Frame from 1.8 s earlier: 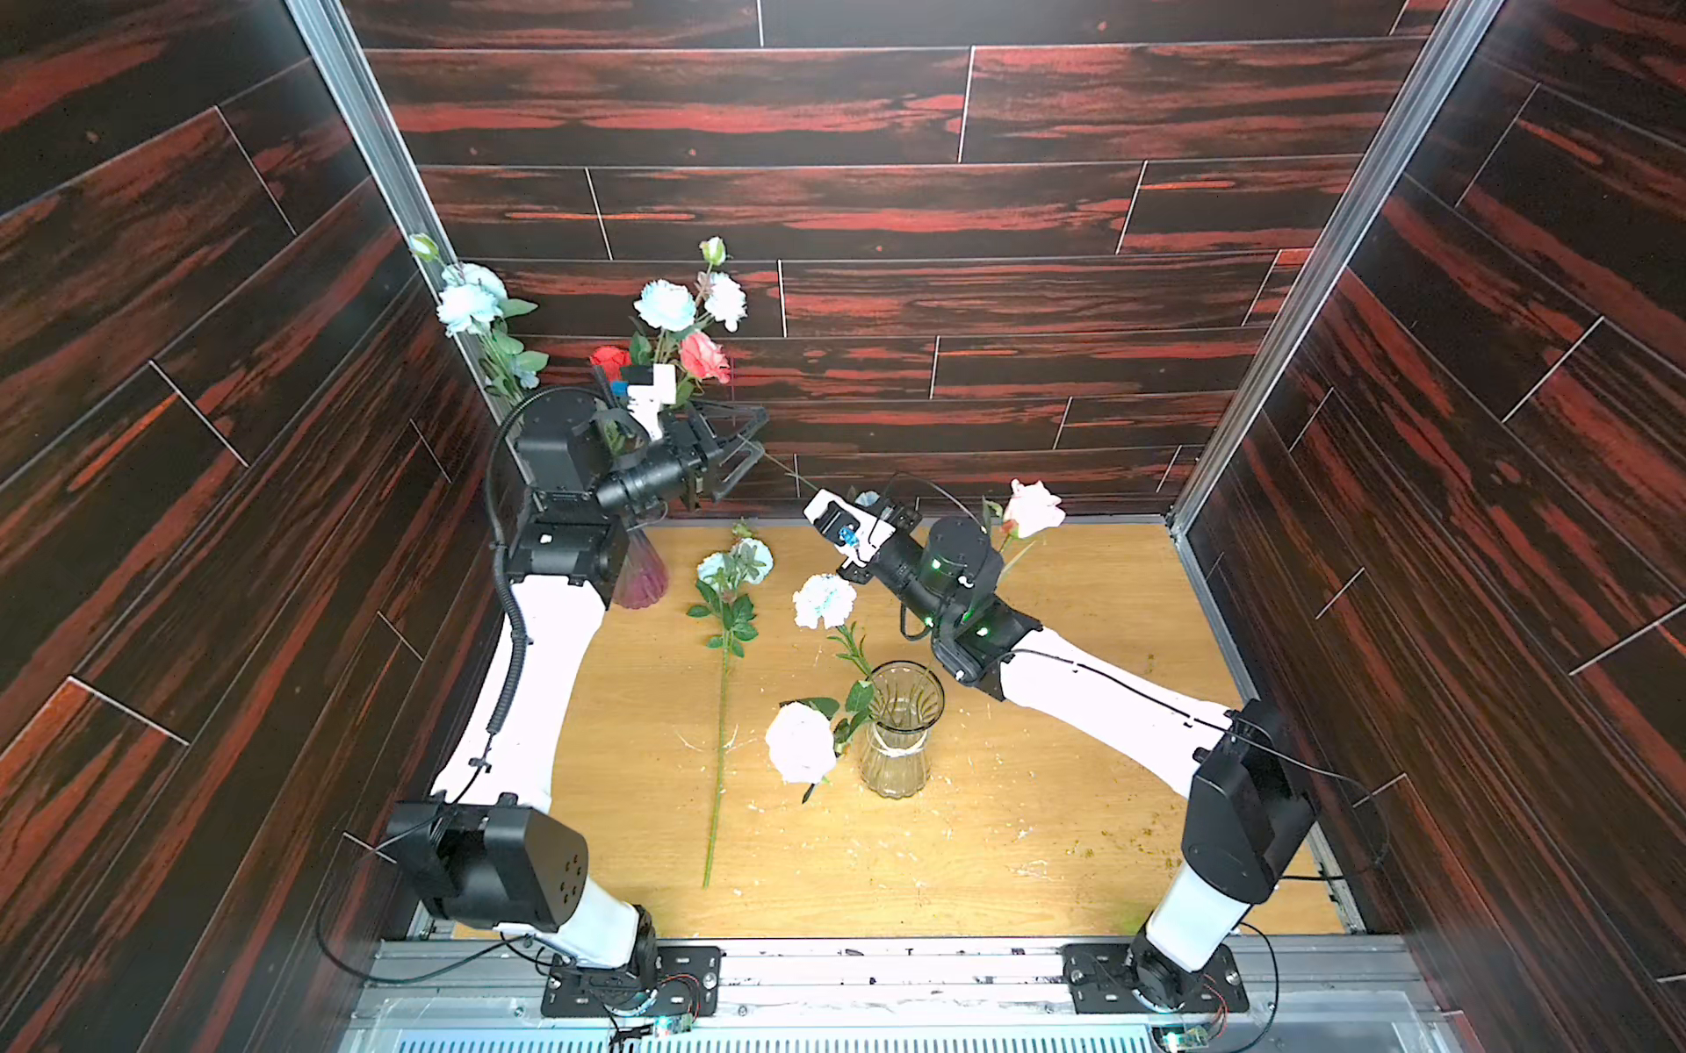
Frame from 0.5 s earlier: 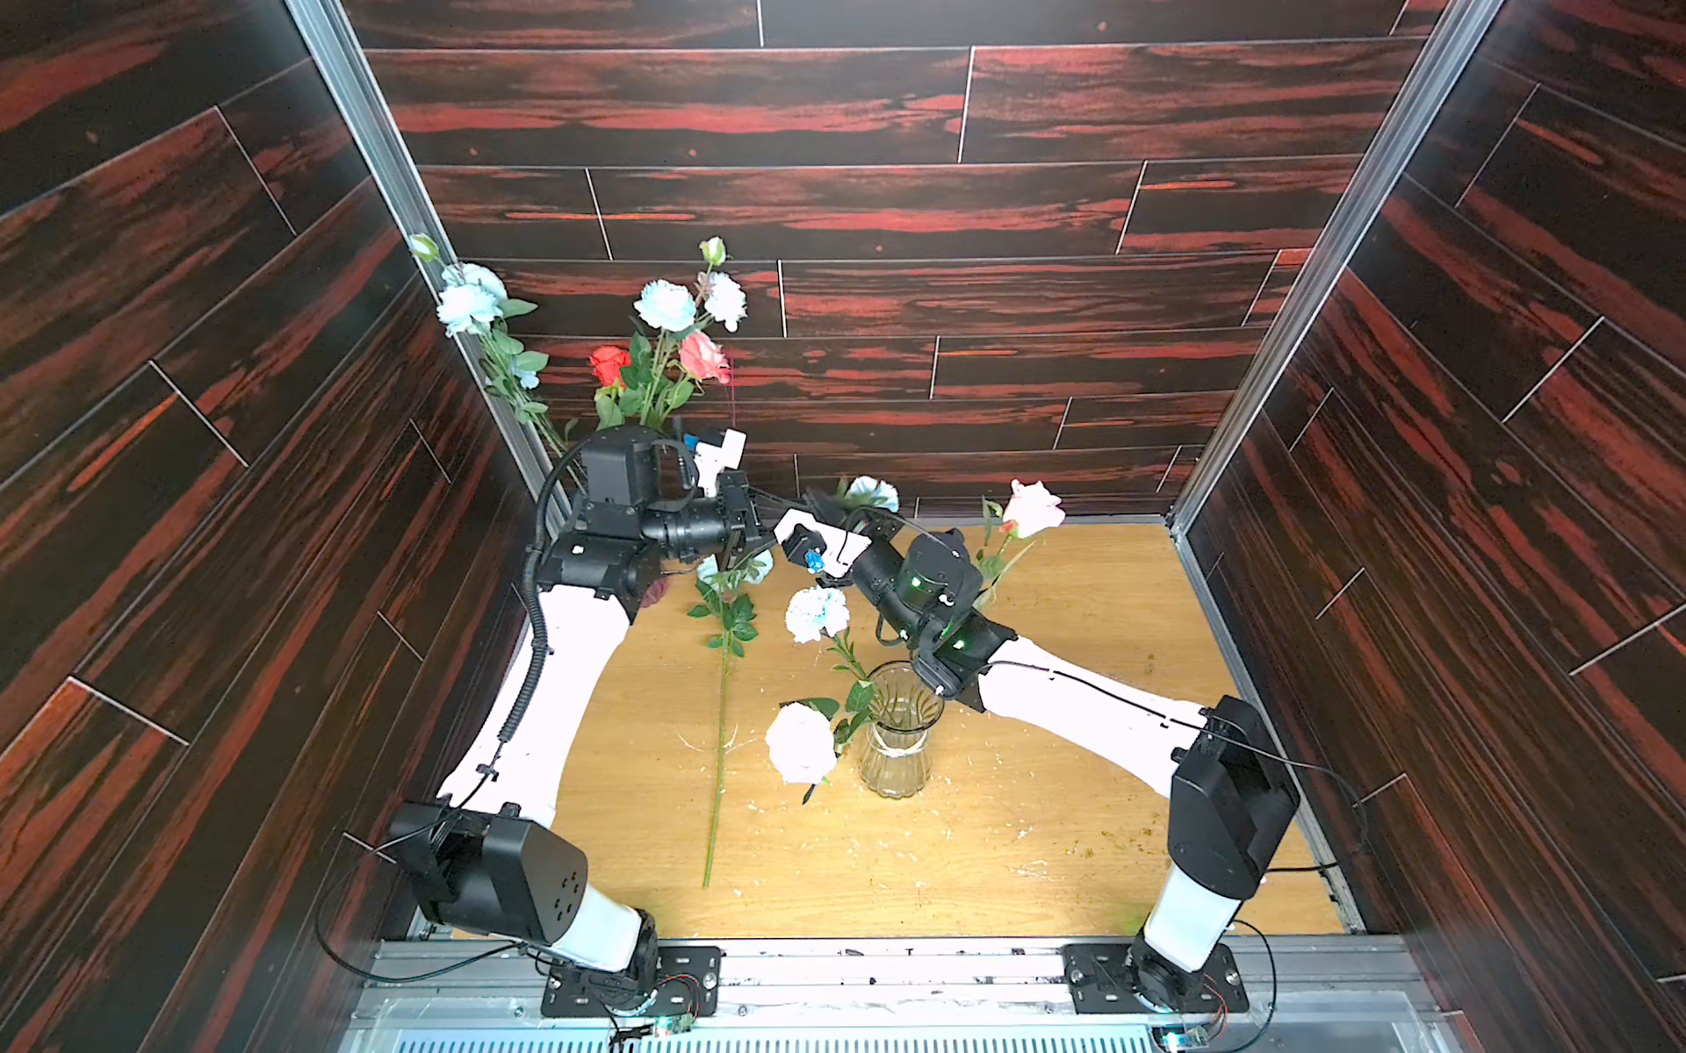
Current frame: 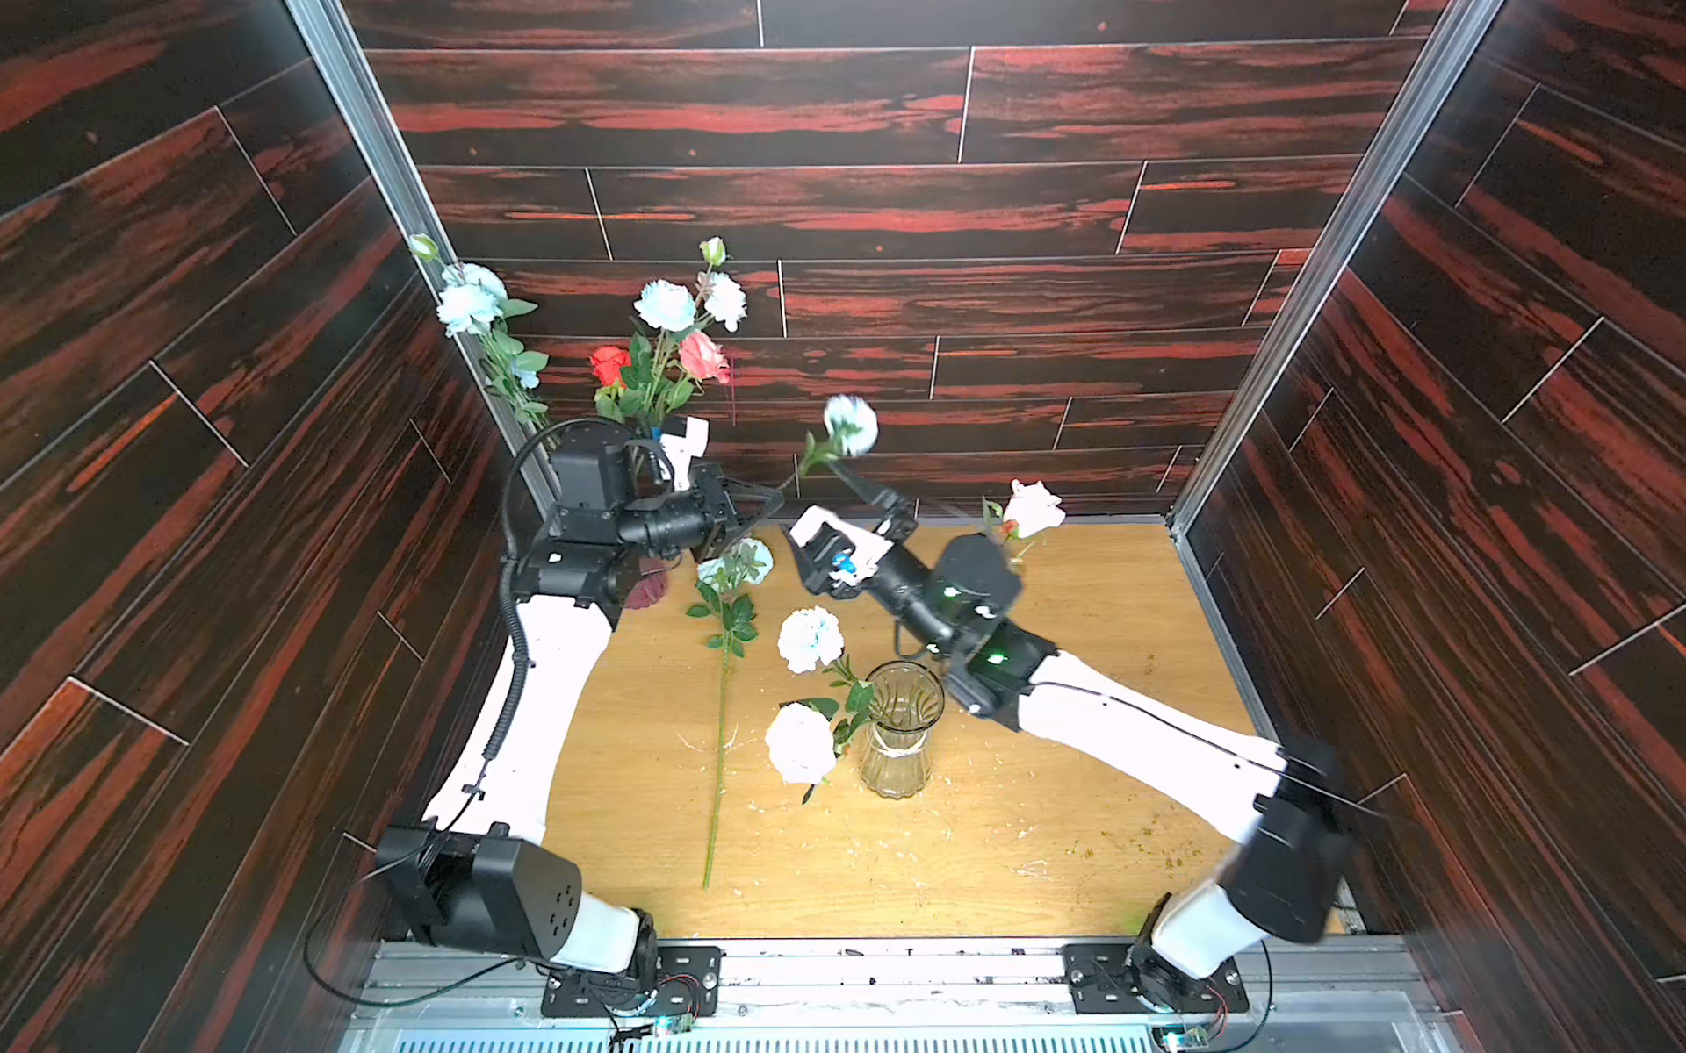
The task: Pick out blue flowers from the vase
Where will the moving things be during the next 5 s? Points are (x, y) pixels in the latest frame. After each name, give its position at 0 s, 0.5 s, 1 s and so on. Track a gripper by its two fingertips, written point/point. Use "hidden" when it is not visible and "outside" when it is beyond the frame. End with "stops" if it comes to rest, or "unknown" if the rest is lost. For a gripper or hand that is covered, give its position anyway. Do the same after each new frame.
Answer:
light blue carnation: (790, 487) (740, 521) (732, 605) (763, 630) (782, 666) (787, 677) (790, 678) (793, 675) (786, 675) (772, 679) (767, 682)
robot's left gripper: (782, 498)/(782, 497) (742, 533)/(743, 533) (753, 610)/(754, 609) (776, 621)/(777, 621) (794, 656)/(795, 655) (793, 679)/(800, 674) (763, 687)/(790, 666) (806, 633)/(833, 619) (819, 662)/(846, 648) (786, 667)/(812, 651) (769, 647)/(798, 633)
robot's right gripper: (784, 523)/(830, 465) (846, 510)/(906, 434) (943, 562)/(995, 492) (969, 653)/(1019, 612) (1024, 675)/(1077, 644) (1013, 675)/(1068, 645) (1015, 675)/(1070, 645) (1012, 675)/(1068, 645) (998, 675)/(1054, 646) stops

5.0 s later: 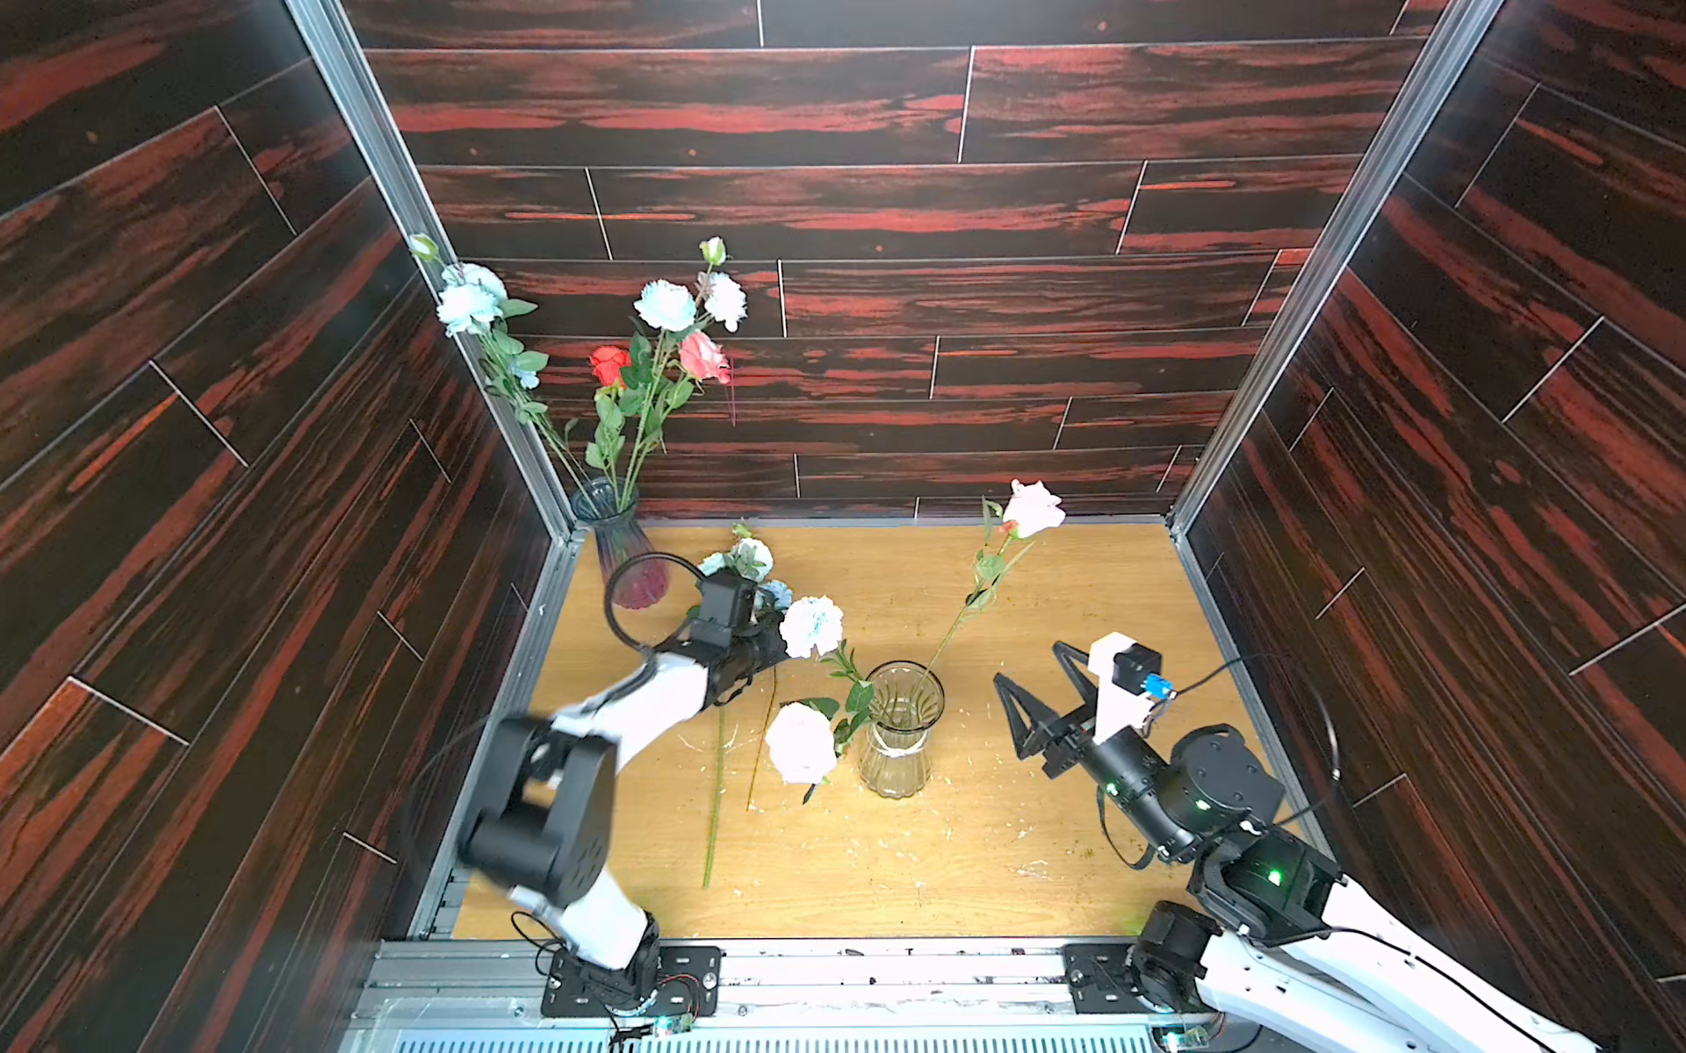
light blue carnation: (848, 677) (848, 677) (855, 670) (867, 660) (887, 648) (884, 649) (882, 650) (888, 617) (909, 532) (912, 484) (885, 491)
robot's left gripper: (769, 647)/(798, 633) (757, 636)/(786, 628) (798, 643)/(822, 641) (835, 611)/(859, 609) (847, 599)/(871, 596) (845, 599)/(869, 596) (836, 625)/(861, 622) (836, 634)/(860, 631) (823, 617)/(859, 619) (803, 508)/(844, 528) (825, 542)/(849, 568)
robot's right gripper: (993, 678)/(1048, 648) (933, 689)/(970, 654) (910, 657)/(938, 636) (897, 674)/(917, 657) (889, 693)/(906, 678) (891, 683)/(904, 674) (885, 685)/(892, 681) (889, 674)/(890, 674) (896, 605)/(898, 605) (921, 494)/(922, 493) (868, 539)/(869, 538)

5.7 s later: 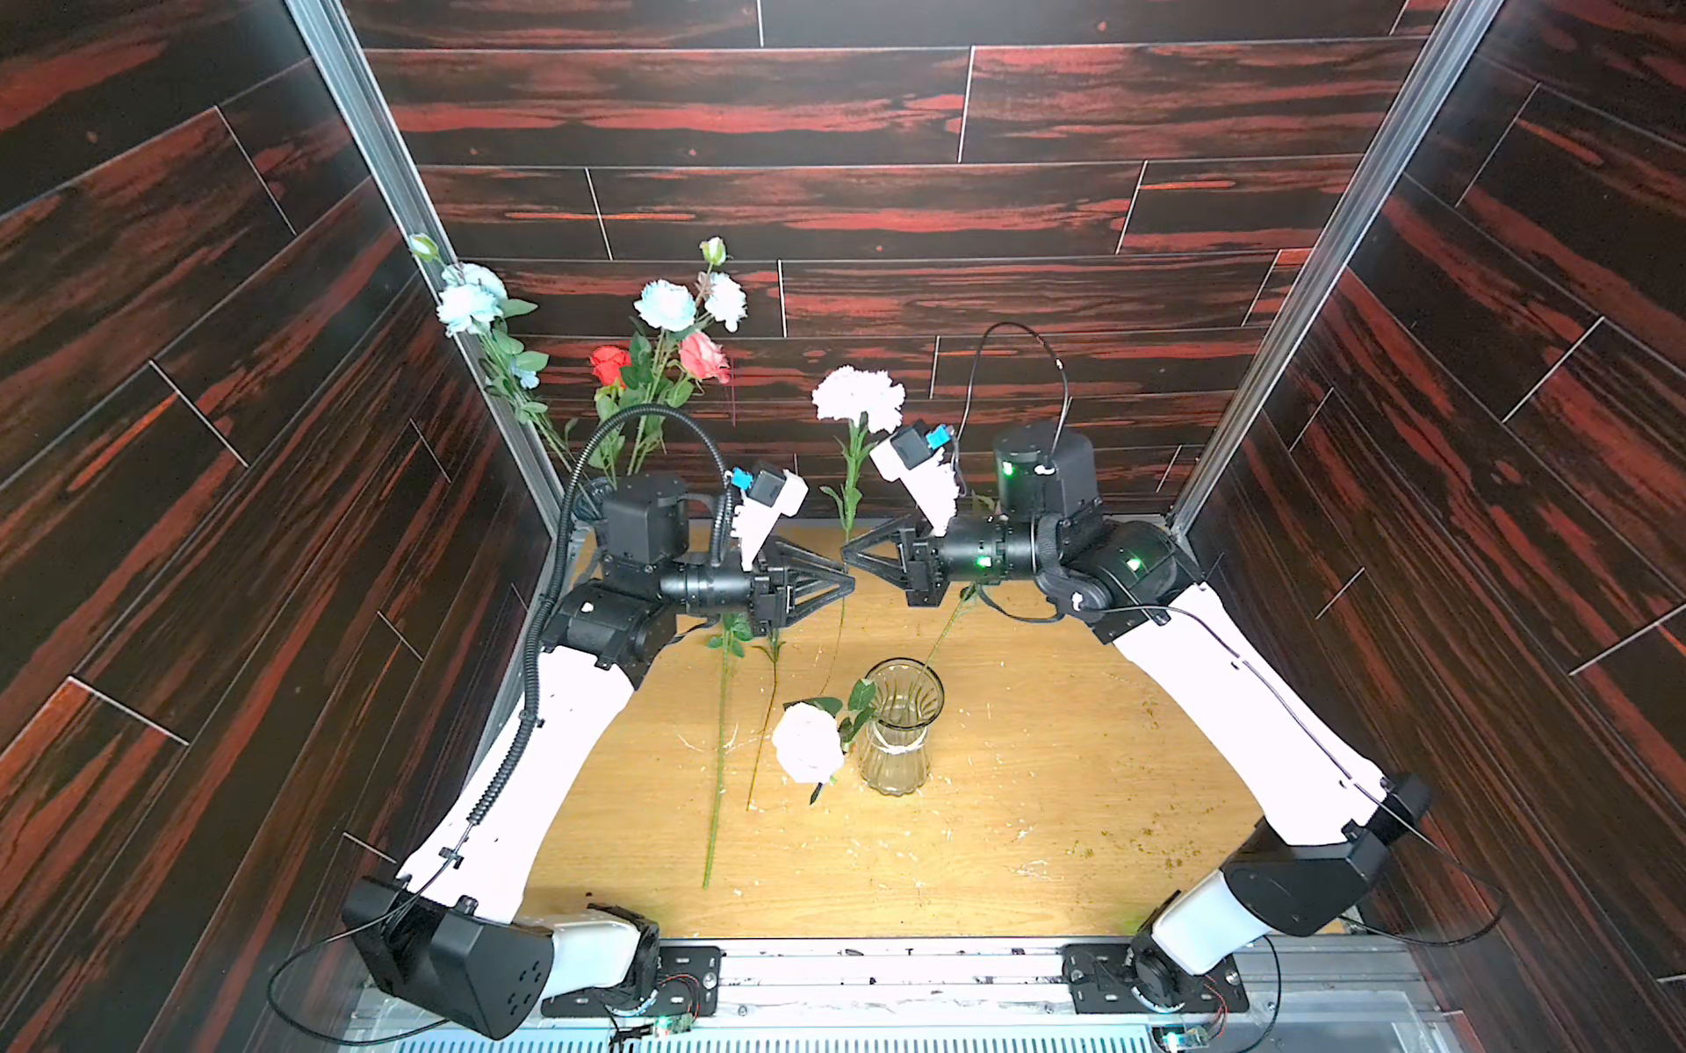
light blue carnation: (848, 500) (815, 505) (787, 518) (786, 569) (786, 612) (788, 643) (789, 674) (790, 692) stops
robot's left gripper: (847, 573)/(852, 584) (846, 576)/(847, 577) (781, 585)/(783, 585) (776, 633)/(778, 633) (803, 666)/(804, 666) (805, 694)/(806, 694) (787, 703)/(788, 703) (772, 696)/(796, 693) (756, 654)/(783, 649) (740, 650)/(782, 646) (740, 651)/(782, 649)
robot's right gripper: (844, 552)/(845, 551) (842, 564)/(852, 552) (870, 603)/(894, 558) (926, 651)/(963, 595) (1047, 641)/(1104, 599) (1111, 640)/(1176, 605) (1064, 637)/(1135, 600) (1015, 639)/(1086, 596) (926, 693)/(973, 647) (905, 742)/(940, 691) (885, 737)/(914, 692)

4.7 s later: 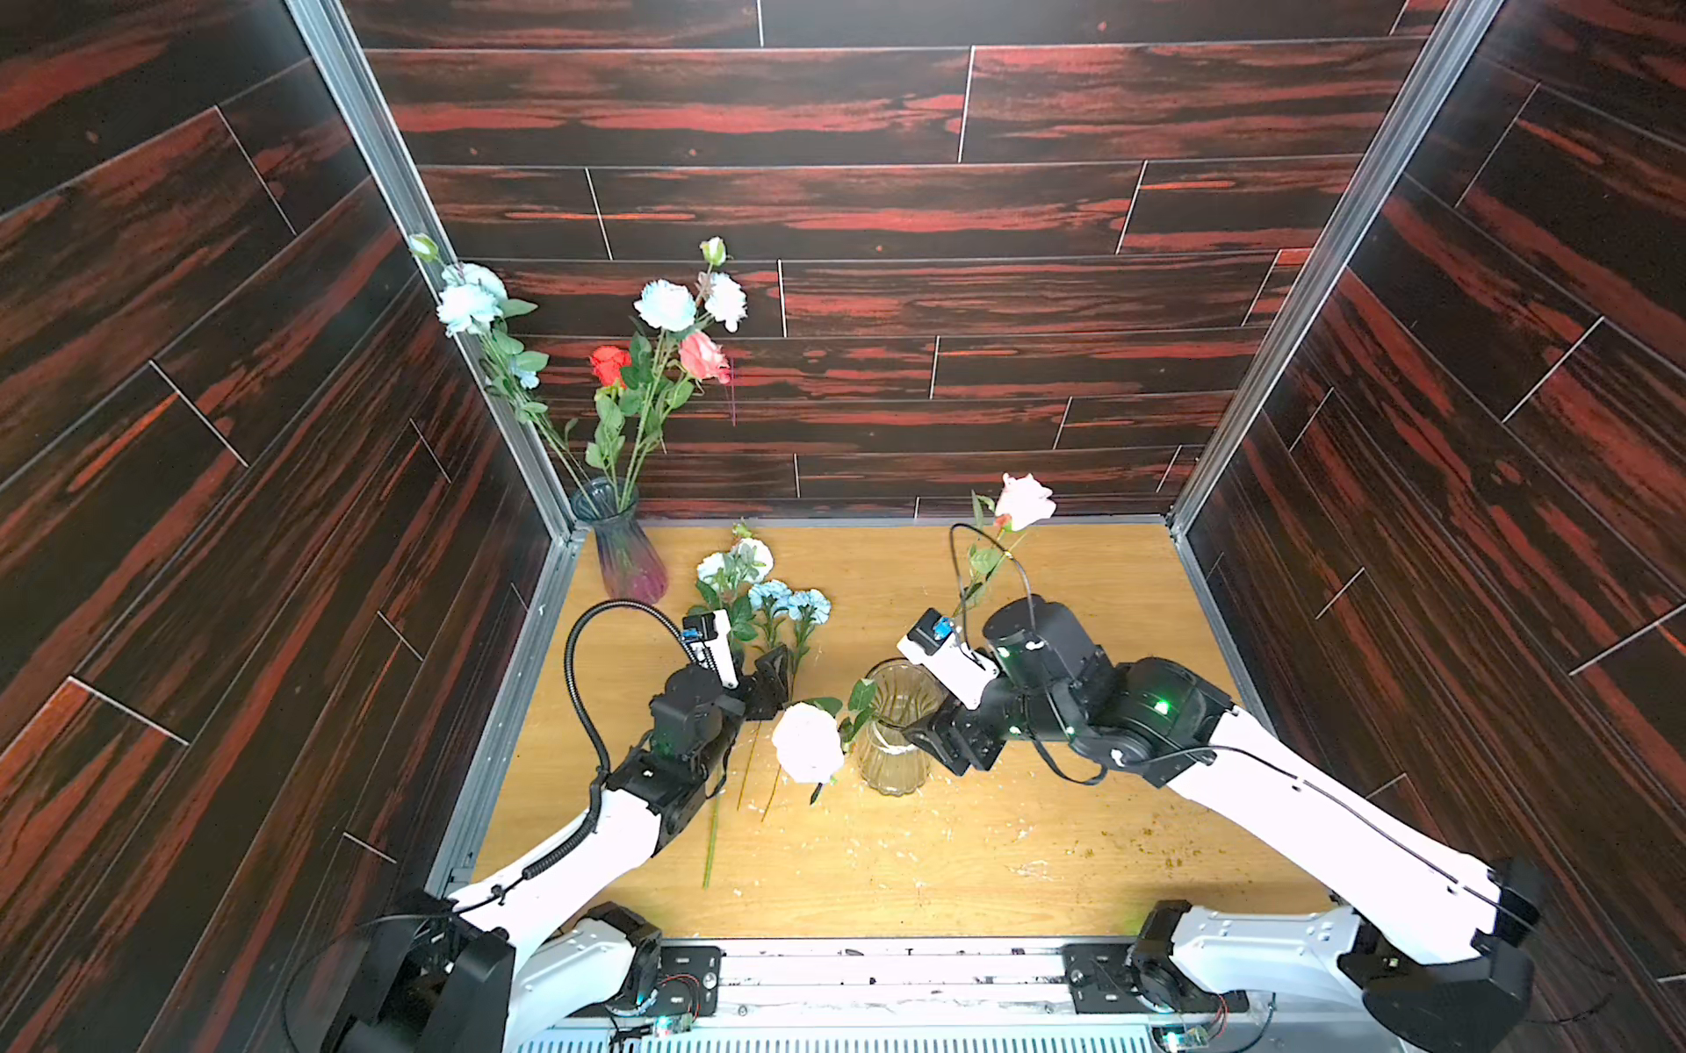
clear glass vase: (898, 729) (901, 726) (904, 724) (917, 712) (968, 667) (1020, 621) (1070, 577) (1102, 553) stops
robot's right gripper: (904, 735)/(937, 689) (877, 728)/(904, 686) (878, 737)/(899, 706) (892, 714)/(905, 699) (921, 678)/(928, 672) (997, 617)/(1005, 613) (1065, 546)/(1073, 543) (1110, 525)/(1118, 523) (1103, 524)/(1125, 518) (1089, 529)/(1131, 519) (1097, 495)/(1155, 483)

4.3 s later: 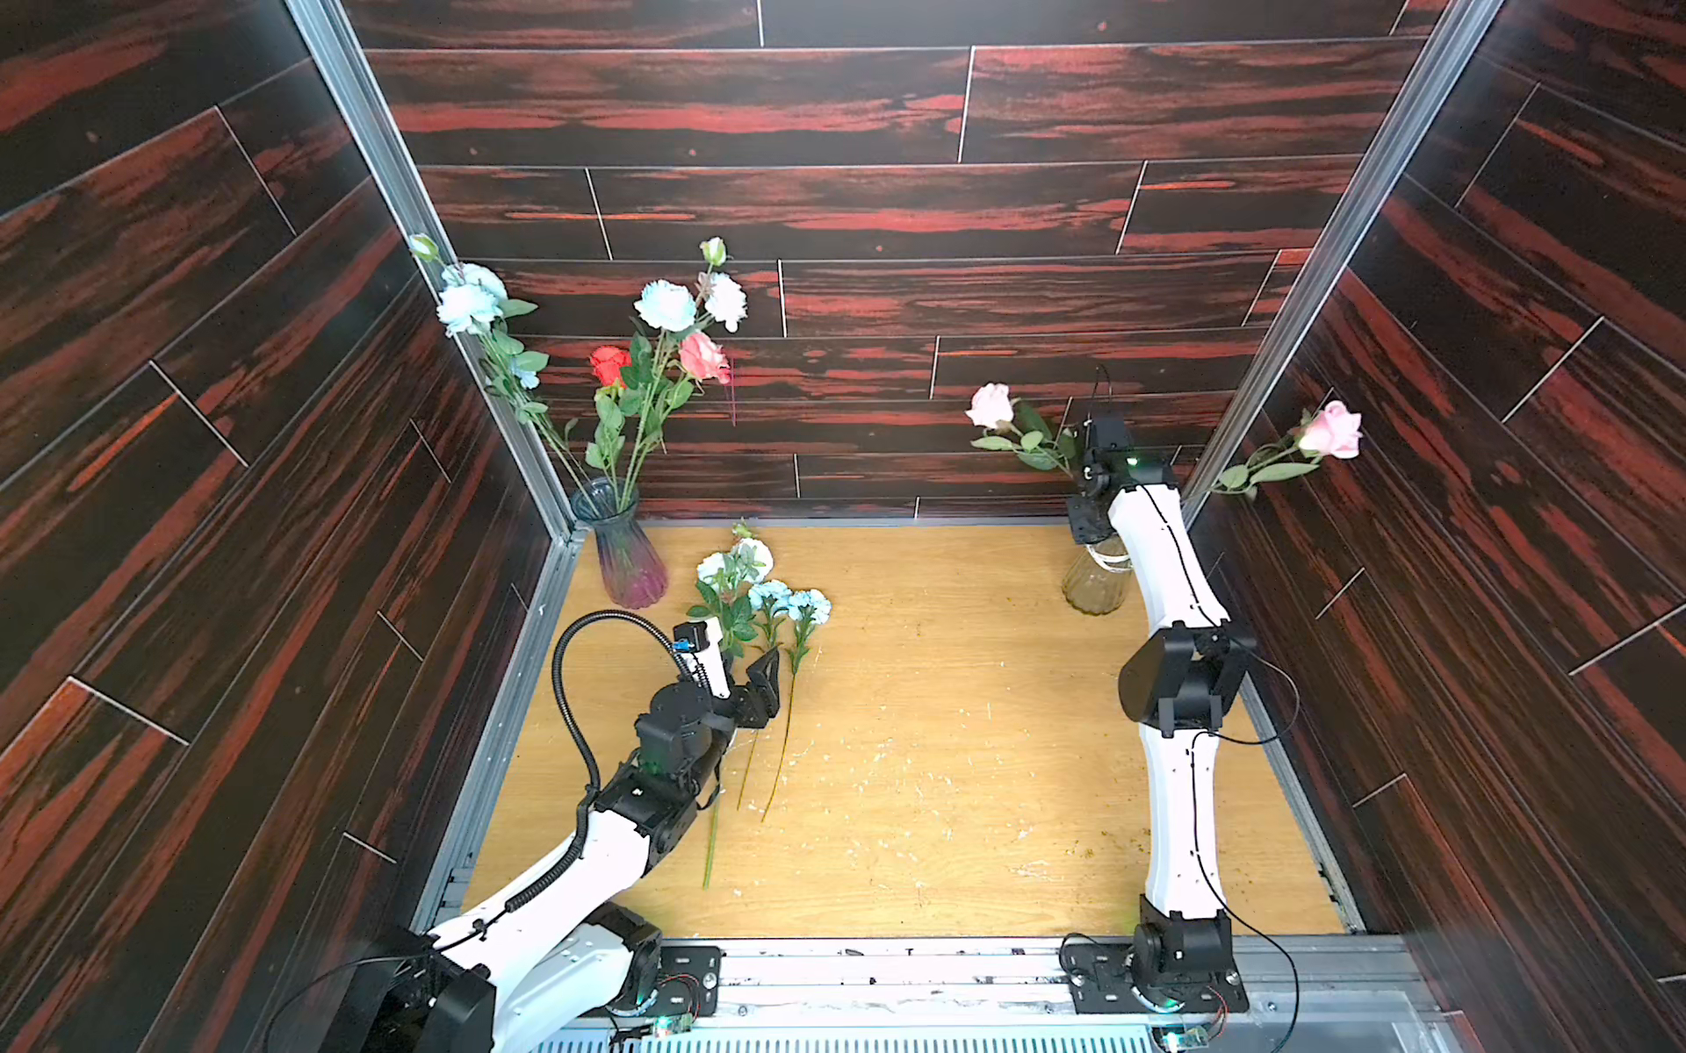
robot's left gripper: (733, 653)/(775, 653) (731, 653)/(774, 653) (730, 656)/(774, 655) (725, 658)/(769, 654) (691, 571)/(742, 562) (613, 475)/(667, 470) (596, 510)/(638, 511) (612, 515)/(649, 516) (616, 511)/(655, 513) (615, 503)/(664, 506) (620, 500)/(666, 504)
robot's right gripper: (1095, 530)/(1132, 521) (1080, 511)/(1131, 498) (1071, 504)/(1132, 489) (1030, 626)/(1078, 617) (947, 664)/(990, 653) stops

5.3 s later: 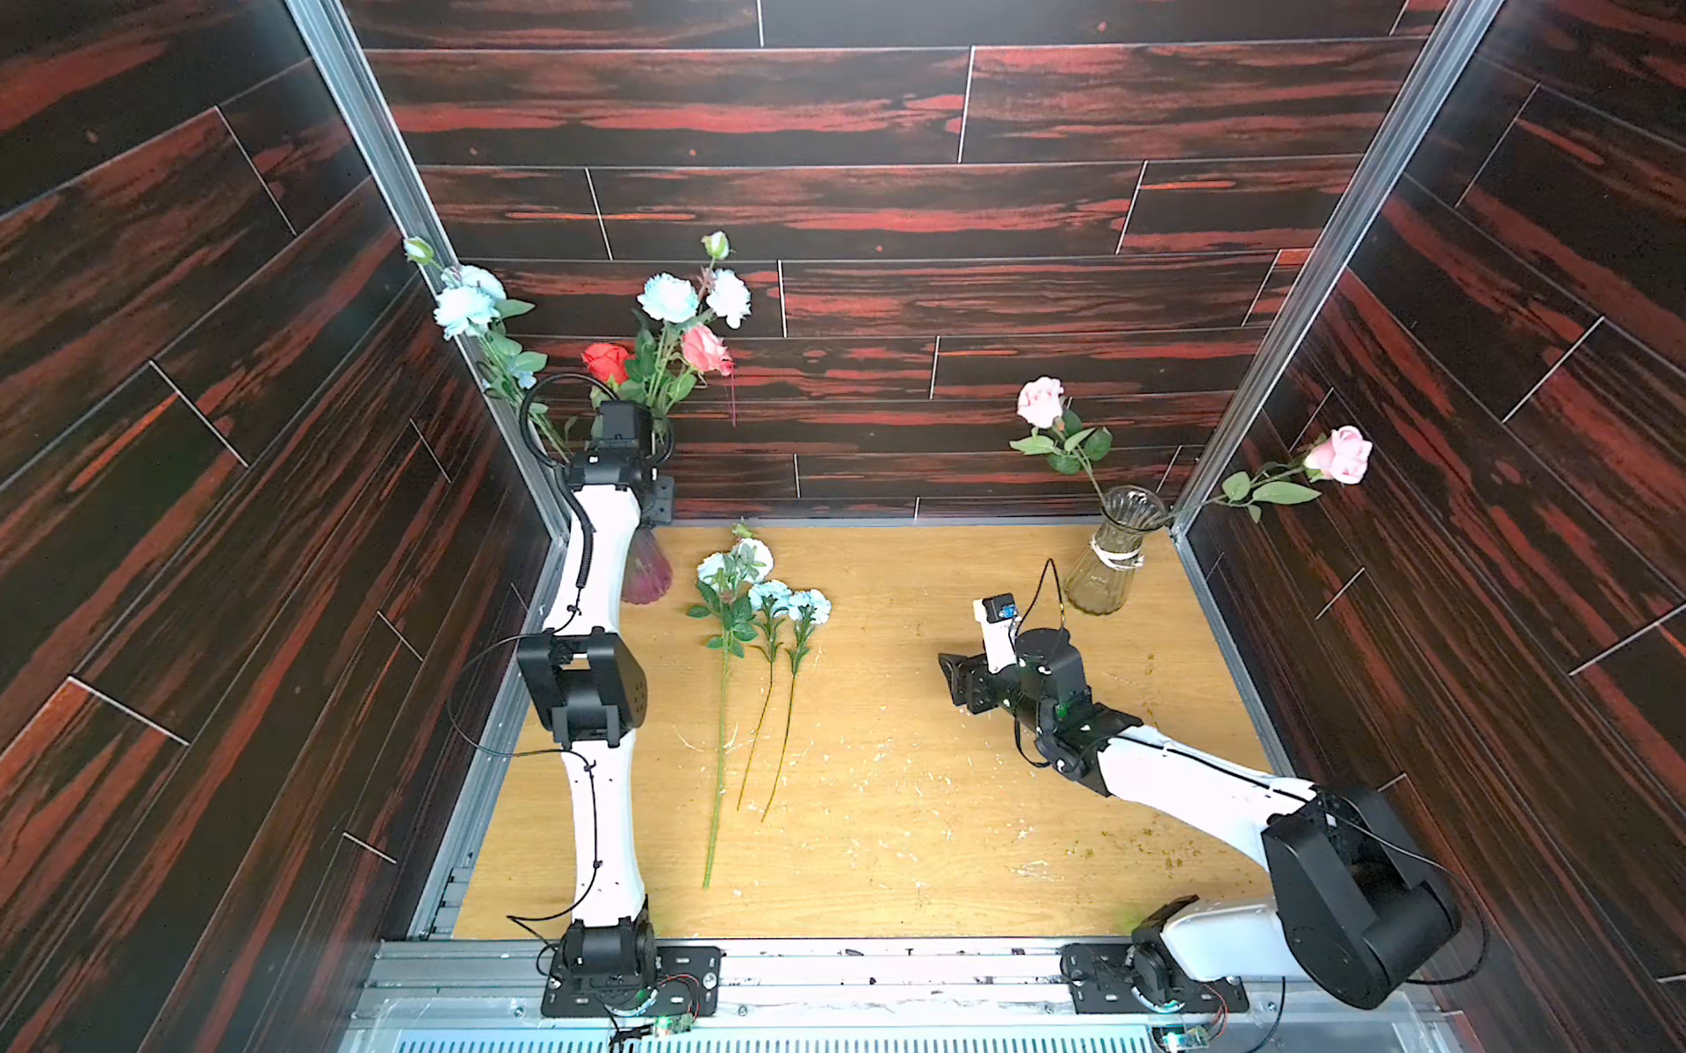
purple vase with flowers: (627, 540) (616, 548) (630, 556) (674, 558) (770, 596) (856, 650) (901, 744) (913, 750) (922, 756) (922, 750) (906, 713)
robot's left gripper: (623, 504)/(660, 508) (627, 503)/(634, 504) (628, 511)/(635, 512) (675, 503)/(682, 505) (773, 519)/(780, 524) (899, 605)/(904, 612) (926, 711)/(930, 718) (951, 733)/(956, 740) (956, 738)/(960, 745) (962, 711)/(976, 737) (973, 726)/(978, 735)
robot's right gripper: (941, 657)/(983, 644) (940, 658)/(982, 645) (940, 657)/(982, 644) (939, 657)/(983, 644) (965, 650)/(1014, 643) (1001, 645)/(1047, 648) stops

